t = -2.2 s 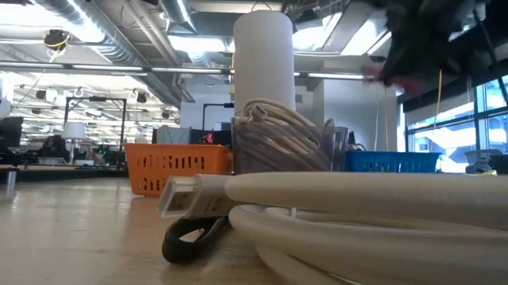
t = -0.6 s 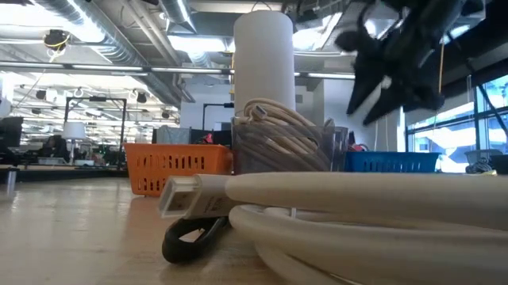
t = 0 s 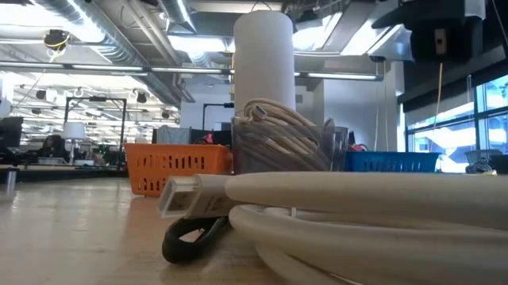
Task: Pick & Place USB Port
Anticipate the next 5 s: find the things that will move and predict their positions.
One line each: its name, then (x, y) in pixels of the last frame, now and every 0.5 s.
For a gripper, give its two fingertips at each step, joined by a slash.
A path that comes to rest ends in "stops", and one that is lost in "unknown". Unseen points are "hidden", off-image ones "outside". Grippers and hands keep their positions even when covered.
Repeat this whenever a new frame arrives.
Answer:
white coiled cable: (369, 226) (369, 226) (369, 226) (387, 225) (393, 71) (330, 52) (287, 64) (277, 109) stops
robot's left gripper: (159, 4)/outside (160, 10)/outside (160, 10)/outside (159, 11)/outside (159, 11)/outside (161, 10)/outside (161, 9)/outside (161, 9)/outside (161, 9)/outside (149, 29)/(167, 5) (147, 121)/(189, 89)
robot's right gripper: outside/(374, 26) (408, 66)/(406, 99) (427, 176)/(419, 189) (426, 222)/(421, 225) (419, 116)/(419, 118) (336, 29)/(337, 30) (301, 67)/(302, 68) (289, 121)/(290, 122) (285, 108)/(292, 112) (322, 32)/(332, 42) outside/(383, 7)

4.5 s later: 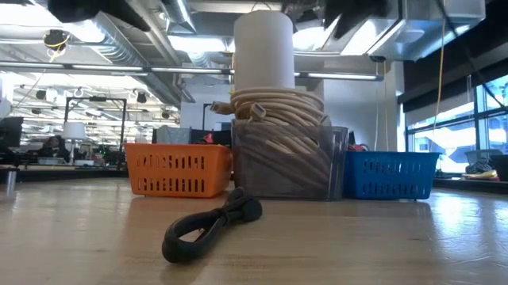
black bundled cable: (212, 226) (212, 226) (212, 226) (219, 225) (235, 223) (222, 121) (195, 86) (187, 144) hidden hidden hidden
robot's left gripper: (149, 29)/(167, 5) (147, 121)/(189, 89) (182, 184)/(235, 143) (190, 243)/(242, 207) (228, 259)/(231, 257) (220, 131)/(220, 131) (187, 74)/(187, 74) (193, 134)/(193, 134) (194, 163)/(195, 163) (190, 139)/(204, 131) (173, 10)/outside
robot's right gripper: (322, 32)/(332, 42) outside/(383, 7) outside/(383, 7) outside/(381, 6) outside/(380, 6) outside/(381, 6) outside/(379, 5) outside/(379, 5) outside/(380, 5) outside/(381, 5) outside/(388, 2)

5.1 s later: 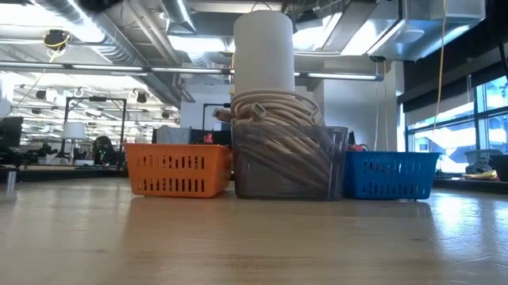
robot's right gripper: outside/(388, 1) outside outside outside outside (339, 31)/(339, 31) (377, 62)/(377, 62) (398, 72)/(398, 72) (403, 61)/(402, 62) stops

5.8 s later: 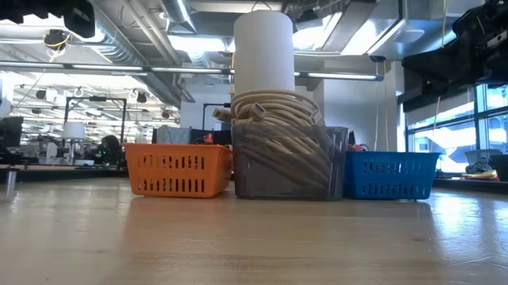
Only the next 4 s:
robot's left gripper: outside outside (104, 4)/(102, 3) (112, 47)/(111, 47) (117, 51)/(117, 51) stops

